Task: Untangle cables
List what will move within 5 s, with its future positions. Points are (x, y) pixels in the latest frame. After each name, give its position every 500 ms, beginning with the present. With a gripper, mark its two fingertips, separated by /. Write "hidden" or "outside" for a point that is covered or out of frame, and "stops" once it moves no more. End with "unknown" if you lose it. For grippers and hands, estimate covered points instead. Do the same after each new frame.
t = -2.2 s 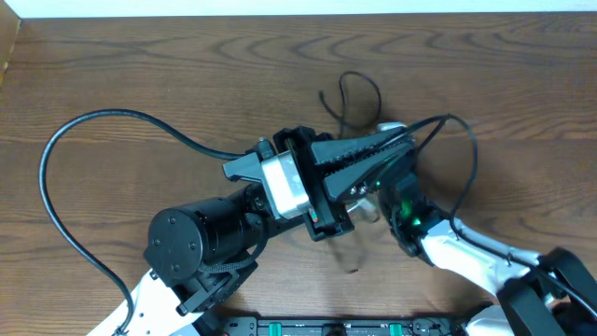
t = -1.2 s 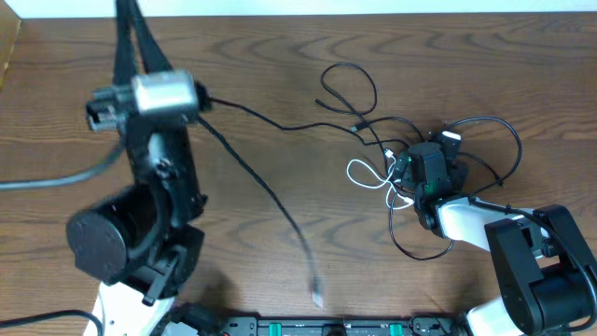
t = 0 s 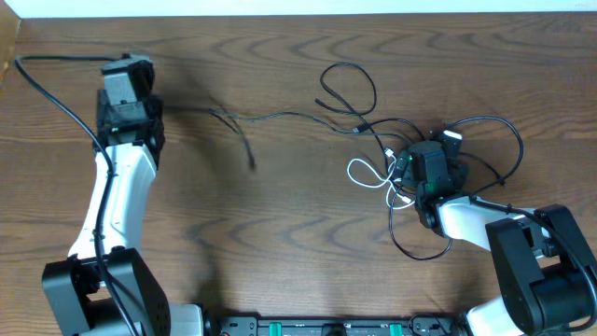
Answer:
white cable: (382, 181) (382, 181) (382, 181) (382, 181) (382, 180) (382, 180) (382, 180) (377, 177) (359, 142) (429, 151) (410, 171)
black cable: (275, 131) (291, 162) (296, 160) (300, 159) stops
black cable: (396, 154) (396, 154) (396, 154) (396, 154) (394, 154) (392, 154) (392, 154) (389, 154) (354, 149) (384, 151) (377, 157)
robot's left gripper: (107, 100)/(136, 104) (165, 184)/(204, 173) (211, 224)/(240, 193) (246, 216)/(263, 172) (185, 201)/(215, 168) (178, 201)/(210, 169) stops
robot's right gripper: (407, 153)/(447, 166) (407, 153)/(447, 166) (407, 153)/(447, 166) (407, 153)/(447, 166) (397, 151)/(409, 151) (399, 143)/(425, 140) (368, 168)/(406, 156) (350, 185)/(353, 182) (358, 120)/(358, 120) (419, 86)/(419, 86) (436, 79)/(436, 79)

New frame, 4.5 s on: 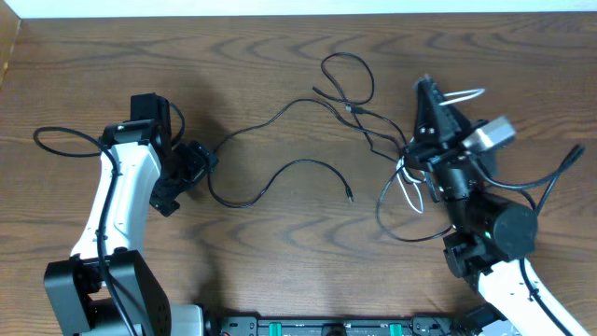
white cable: (429, 151) (410, 171) (389, 189) (376, 203) (371, 214) (370, 213) (367, 214) (366, 216) (366, 216) (366, 216) (368, 210)
black cable: (384, 151) (377, 157) (371, 162) (371, 162) (371, 162) (371, 162) (372, 165) (372, 168) (372, 169) (372, 170) (368, 164)
robot's right gripper: (419, 86)/(419, 86) (436, 79)/(436, 79) (373, 117)/(407, 109) (342, 162)/(378, 140) (358, 200)/(391, 170) (378, 215)/(396, 193) (378, 222)/(378, 222) (377, 229)/(381, 221) (379, 235)/(381, 231) (377, 237)/(382, 227) (383, 211)/(383, 211)

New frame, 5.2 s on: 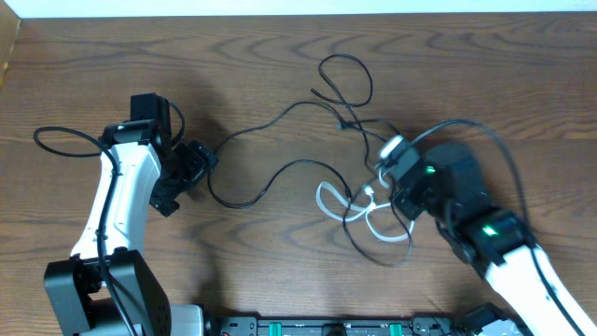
white cable: (369, 203) (405, 138) (400, 168) (418, 198) (418, 198) (418, 198) (418, 198) (421, 182) (429, 141) (427, 120) (413, 125)
black cable: (365, 159) (368, 124) (371, 133) (375, 143) stops
robot's right gripper: (390, 164)/(390, 164) (421, 83)/(421, 83) (394, 87)/(401, 83) (394, 95)/(404, 89) (397, 170)/(432, 154) (387, 178)/(412, 168) (398, 173)/(421, 172) (409, 177)/(409, 177) (446, 76)/(446, 76) (472, 32)/(472, 32) (488, 19)/(488, 19)

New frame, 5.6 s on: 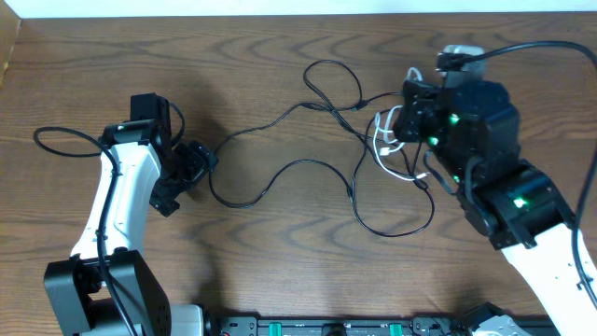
white cable: (397, 131) (379, 135) (413, 112) (521, 133) (587, 177) (594, 177) hidden hidden hidden hidden hidden
robot's right gripper: (402, 86)/(402, 86) (378, 98)/(378, 98) (408, 65)/(408, 65) (588, 78)/(588, 78) outside outside outside outside outside (458, 105)/(488, 123) (364, 129)/(398, 130)

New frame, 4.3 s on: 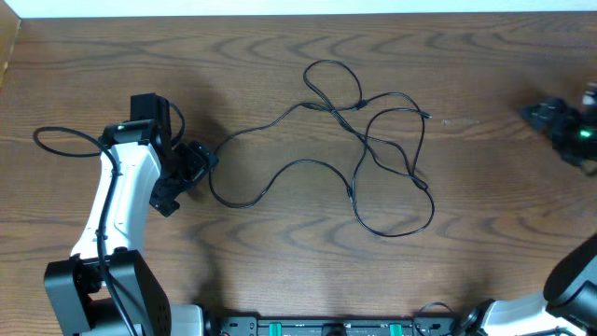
robot's right gripper: (515, 107)/(543, 132) (384, 120)/(417, 126) (360, 131)/(394, 132) (359, 131)/(394, 132) (360, 131)/(394, 132) (360, 131)/(394, 132) (359, 131)/(394, 132) (360, 131)/(394, 132) (360, 131)/(394, 132) (352, 135)/(386, 136) (338, 163)/(374, 162)

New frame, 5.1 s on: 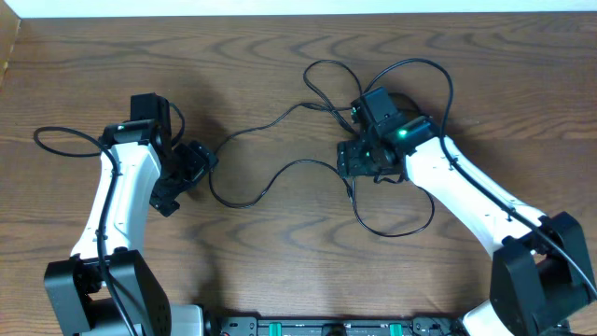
black cable: (375, 144) (377, 146) (368, 136) (374, 109) (373, 117) (370, 124) (349, 105) (323, 79) (332, 93) (356, 102) (367, 116)
robot's right gripper: (340, 164)/(371, 163) (357, 181)/(357, 181) (336, 140)/(336, 140) (394, 96)/(394, 96) (400, 111)/(400, 111) (384, 124)/(384, 124) (360, 112)/(360, 112) (297, 25)/(297, 25) outside (554, 63)/(554, 63) (541, 107)/(544, 113)

